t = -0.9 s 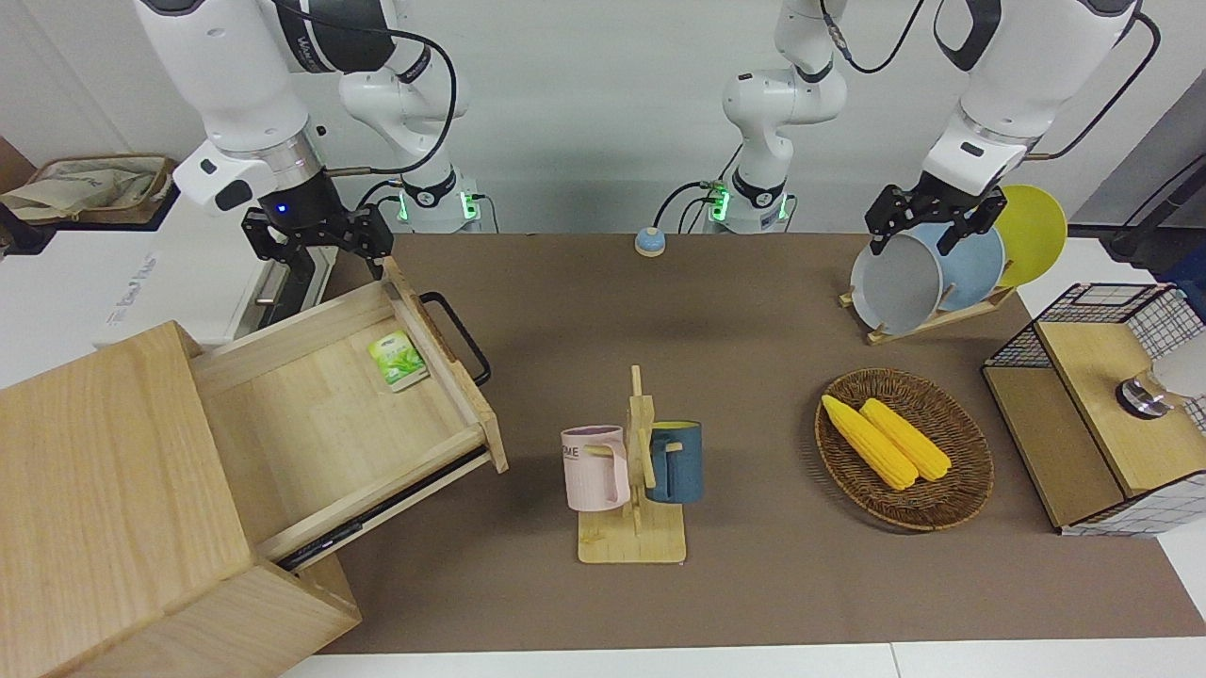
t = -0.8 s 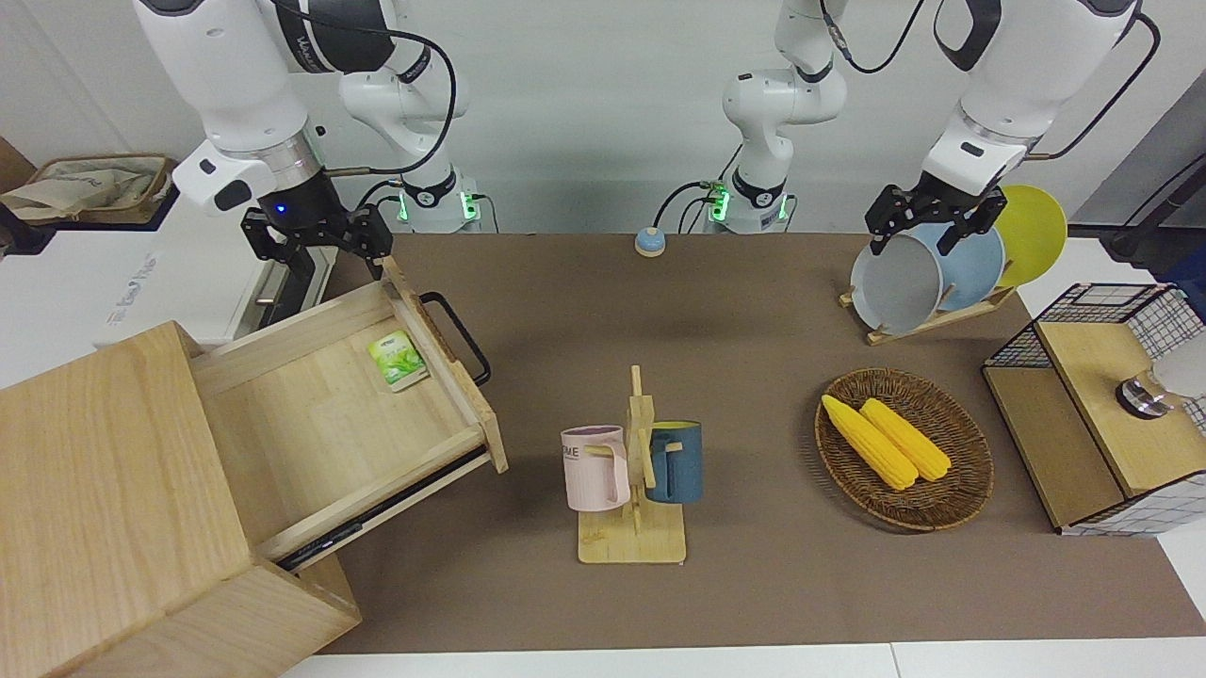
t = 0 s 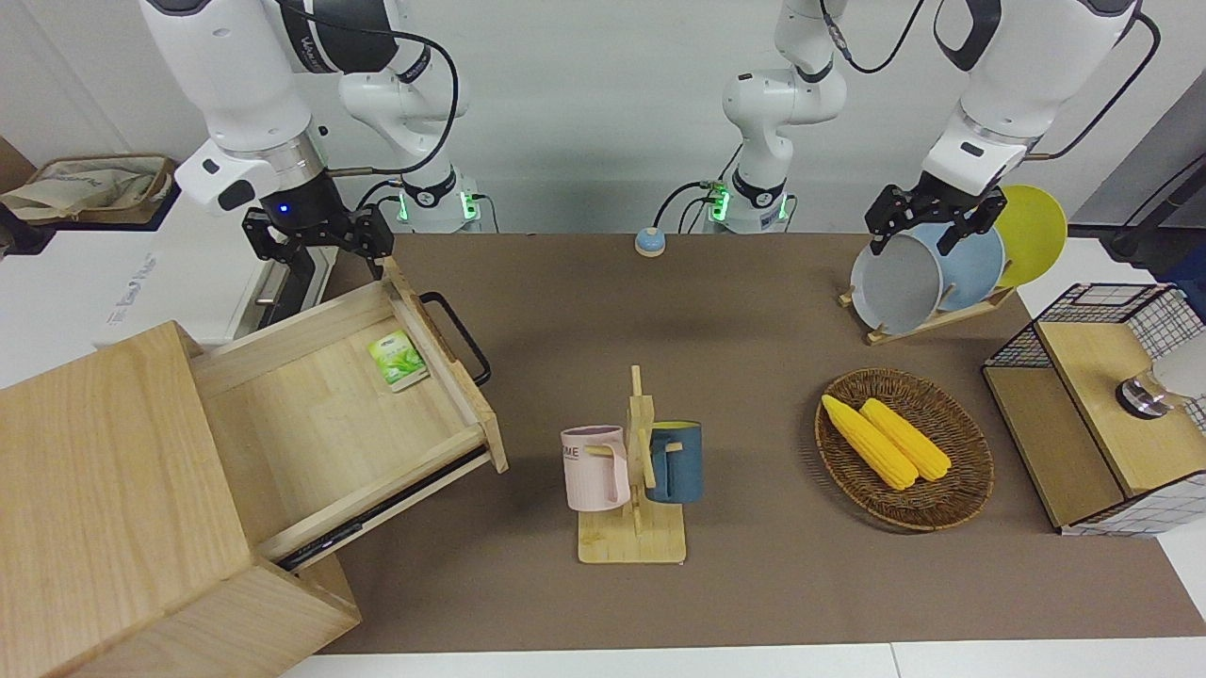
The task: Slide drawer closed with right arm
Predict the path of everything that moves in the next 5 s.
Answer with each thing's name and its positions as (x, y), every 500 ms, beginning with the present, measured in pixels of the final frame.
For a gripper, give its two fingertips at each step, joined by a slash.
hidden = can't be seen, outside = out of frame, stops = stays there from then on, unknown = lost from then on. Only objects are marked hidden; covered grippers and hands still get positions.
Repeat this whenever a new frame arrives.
wooden drawer with black handle: (339, 412) (339, 412) (339, 412) (339, 412) (339, 412) (339, 412) (339, 412) (339, 412) (338, 412) (329, 417) (293, 435)
small green packet: (398, 360) (398, 360) (398, 360) (398, 360) (398, 360) (398, 360) (398, 360) (398, 360) (397, 361) (385, 366) (337, 388)
left gripper: (296, 275)/(379, 277) (332, 283)/(357, 283) (339, 273)/(350, 273) (339, 263)/(349, 263) (405, 234)/(415, 234) (456, 237)/(466, 237) (482, 281)/(491, 279) (489, 325)/(496, 321) (479, 350)/(487, 347) (465, 364)/(473, 361) (421, 393)/(429, 389)

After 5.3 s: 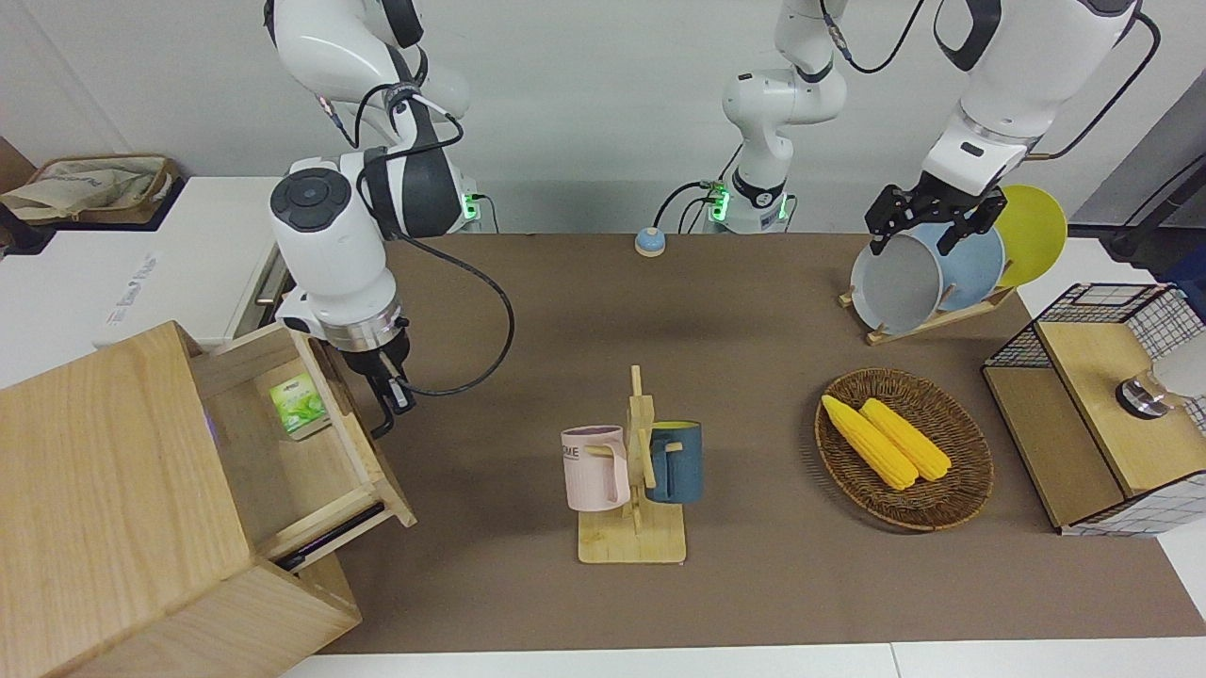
wooden drawer with black handle: (266, 448) (237, 459) (208, 470) (192, 476) (186, 478) stops
left gripper: (386, 414)/(394, 411) (348, 423)/(355, 419) (309, 432)/(317, 428) (292, 437)/(300, 434) (289, 441)/(296, 438) (292, 442)/(299, 439) (318, 432)/(326, 428) (349, 396)/(357, 392) (379, 285)/(389, 284) (349, 268)/(381, 268) (322, 264)/(399, 266)

